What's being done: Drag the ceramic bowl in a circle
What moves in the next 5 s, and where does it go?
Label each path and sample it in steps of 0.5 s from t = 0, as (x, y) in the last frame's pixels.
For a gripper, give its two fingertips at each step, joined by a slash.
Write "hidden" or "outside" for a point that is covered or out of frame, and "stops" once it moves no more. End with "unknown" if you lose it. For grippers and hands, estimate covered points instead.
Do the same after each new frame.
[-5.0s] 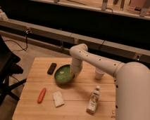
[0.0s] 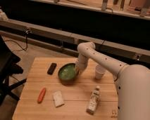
green ceramic bowl: (68, 73) (68, 73) (67, 73) (67, 73) (67, 73) (66, 74) (66, 74) (65, 74) (65, 74) stops
robot gripper: (76, 73)/(79, 74) (76, 73)/(78, 74) (75, 73)/(78, 74) (75, 73)/(78, 74) (75, 73)/(77, 74) (74, 73)/(77, 74) (74, 73)/(77, 74) (74, 73)/(76, 74) stops

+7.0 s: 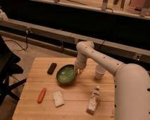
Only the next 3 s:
green ceramic bowl: (66, 75) (68, 75) (71, 74) (72, 73) (72, 72) (72, 71) (71, 72)
robot gripper: (75, 74)/(78, 75) (77, 73)/(79, 74) (80, 73)/(83, 74) (80, 72)/(83, 73) (80, 71)/(83, 72) (80, 70)/(83, 72) (79, 71)/(82, 73)

